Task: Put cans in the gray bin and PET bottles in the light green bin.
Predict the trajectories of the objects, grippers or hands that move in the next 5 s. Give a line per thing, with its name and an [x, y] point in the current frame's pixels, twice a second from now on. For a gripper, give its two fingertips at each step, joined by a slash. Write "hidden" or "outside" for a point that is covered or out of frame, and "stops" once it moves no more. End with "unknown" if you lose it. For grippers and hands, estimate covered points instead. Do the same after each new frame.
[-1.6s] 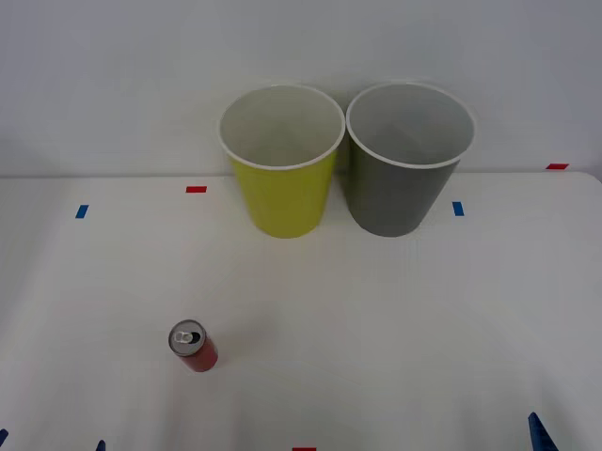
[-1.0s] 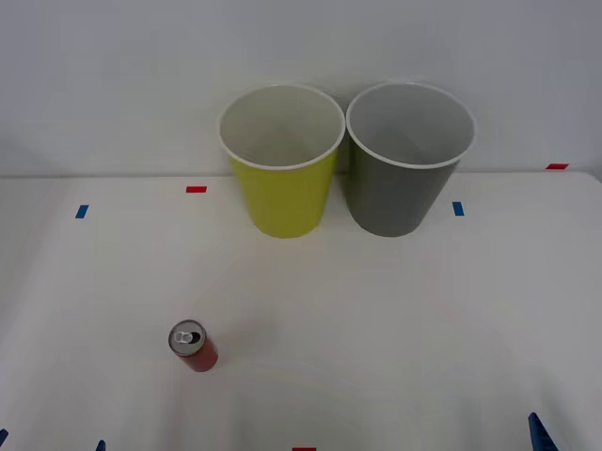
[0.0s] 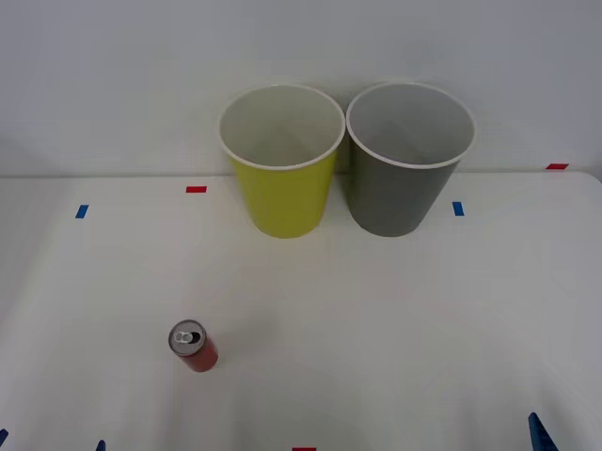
robot's left gripper: [98, 446]/[8, 435] [98, 446]/[8, 435] [98, 446]/[8, 435] [98, 446]/[8, 435] [98, 446]/[9, 434] [126, 440]/[52, 409] [167, 412]/[110, 369] [204, 389]/[156, 343] [214, 372]/[169, 328] [225, 360]/[180, 318] [232, 353]/[188, 312]

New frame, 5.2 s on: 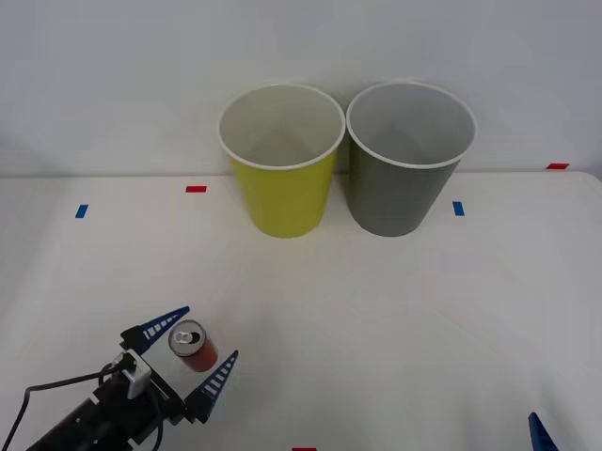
red soda can: [193, 346] [198, 346] [206, 343] [217, 334] [238, 299] [234, 269] [224, 197] [214, 122] [242, 68] [303, 33] [362, 2]
robot's left gripper: [234, 353]/[189, 312] [222, 337]/[208, 324] [220, 332]/[219, 331] [233, 322]/[231, 320] [260, 282]/[259, 280] [254, 252]/[252, 251] [237, 200]/[235, 198] [236, 117]/[234, 115] [252, 20]/[250, 19] outside outside

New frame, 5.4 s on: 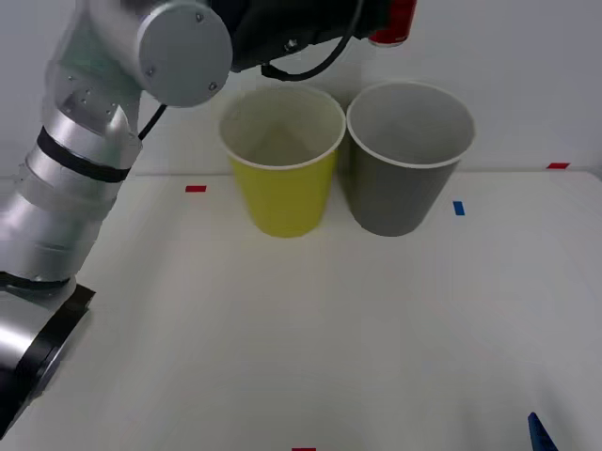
red soda can: [398, 1] [422, 12] [433, 25] [430, 38] [439, 51] [441, 51] [448, 43] [437, 90] hidden hidden hidden
robot's left gripper: outside outside [452, 6]/[450, 5] [449, 21]/[447, 20] [457, 35]/[455, 34] [459, 36]/[457, 35] [466, 27]/[464, 26] [477, 33]/[459, 24] [501, 46]/[437, 14] [501, 45]/[437, 12] [481, 36]/outside

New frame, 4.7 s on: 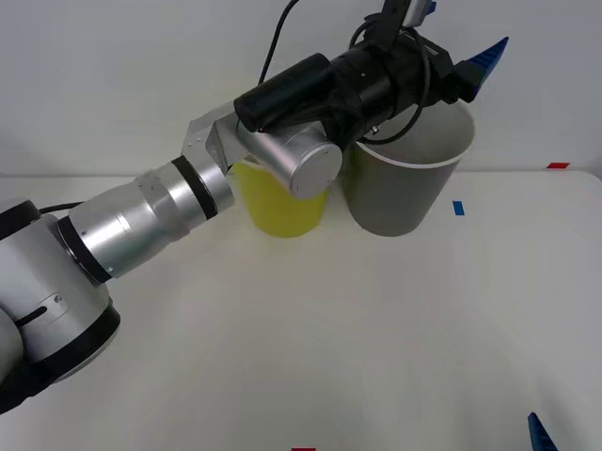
robot's left gripper: [501, 43]/[436, 10] [448, 34]/outside [385, 37]/outside [318, 73]/[262, 40] [252, 115]/[192, 85] [220, 151]/[158, 126] [194, 165]/[126, 142] [160, 239]/[91, 222] [139, 289]/[67, 275] [129, 365]/[55, 359] [120, 411]/[42, 408]

